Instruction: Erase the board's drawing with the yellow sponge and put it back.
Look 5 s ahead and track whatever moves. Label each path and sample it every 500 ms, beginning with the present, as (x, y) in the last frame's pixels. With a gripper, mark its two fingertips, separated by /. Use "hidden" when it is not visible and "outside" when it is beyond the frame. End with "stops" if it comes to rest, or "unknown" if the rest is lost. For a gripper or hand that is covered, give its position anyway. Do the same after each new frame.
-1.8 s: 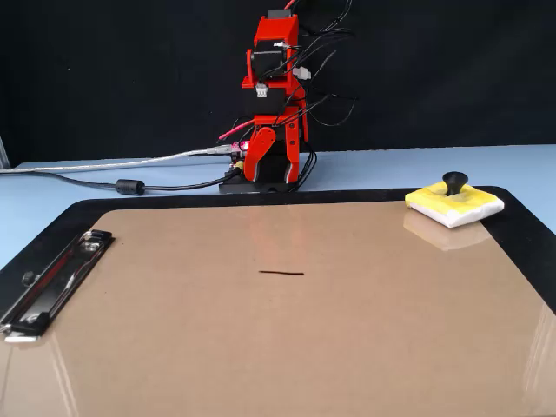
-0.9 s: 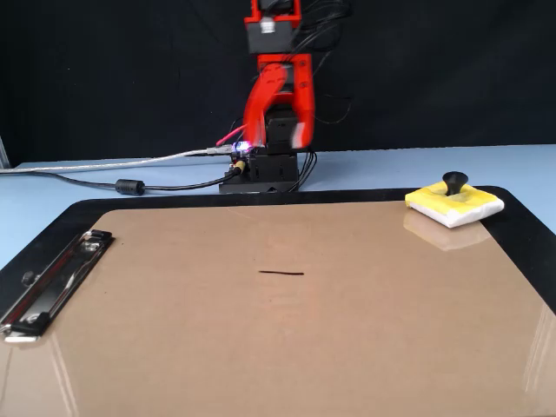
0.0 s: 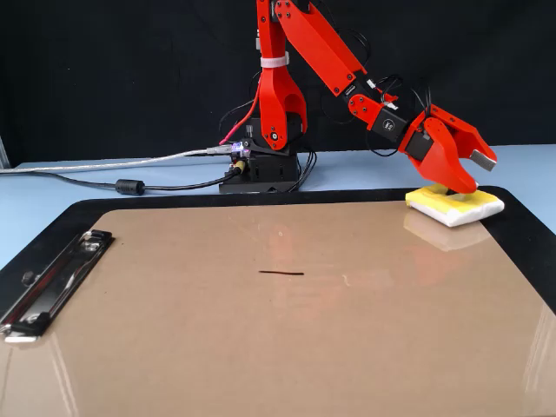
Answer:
yellow sponge with black knob: (454, 202) (454, 202) (439, 200) (368, 175) (309, 201) (293, 220) (286, 234) (280, 248) (279, 293) (298, 280) (305, 253)
red robot gripper: (474, 190)/(493, 168) (457, 202)/(473, 184) (458, 201)/(469, 191) (379, 181)/(391, 176) (304, 208)/(320, 206) (284, 227)/(301, 226) (276, 241)/(293, 240) (268, 255)/(285, 254) (265, 301)/(286, 300) (289, 288)/(309, 286) (298, 260)/(316, 259)

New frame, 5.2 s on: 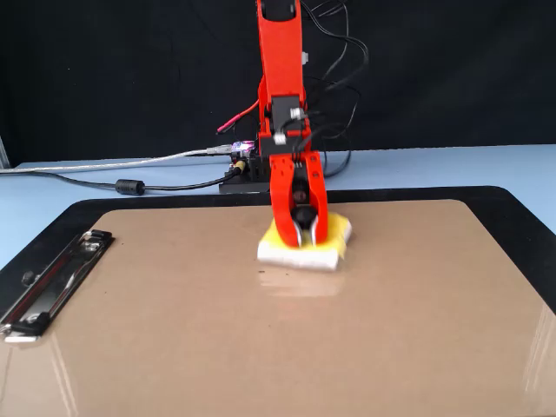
yellow sponge with black knob: (304, 239) (275, 239) (259, 253) (259, 244) (272, 266) (310, 248) (367, 172) (434, 172) (445, 203) (436, 198) (432, 202)
red robot gripper: (298, 246)/(315, 244) (263, 244)/(280, 244) (243, 257)/(261, 257) (244, 248)/(261, 249) (259, 271)/(277, 271) (302, 256)/(321, 254) (366, 184)/(385, 178) (451, 175)/(463, 165) (466, 207)/(477, 196) (457, 194)/(469, 182) (421, 170)/(447, 153)

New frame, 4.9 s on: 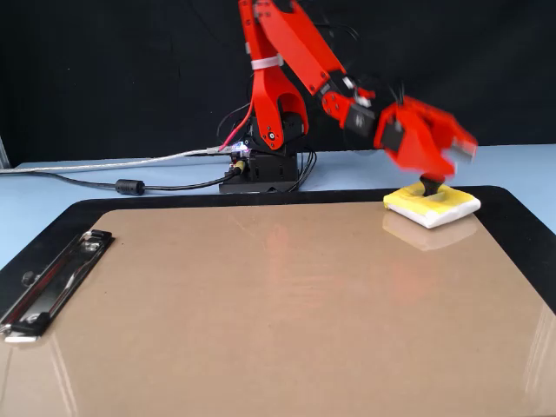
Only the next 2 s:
red robot gripper: (452, 175)/(473, 156) (298, 147)/(339, 142) (264, 173)/(303, 173) (252, 180)/(288, 182) (253, 178)/(288, 181)

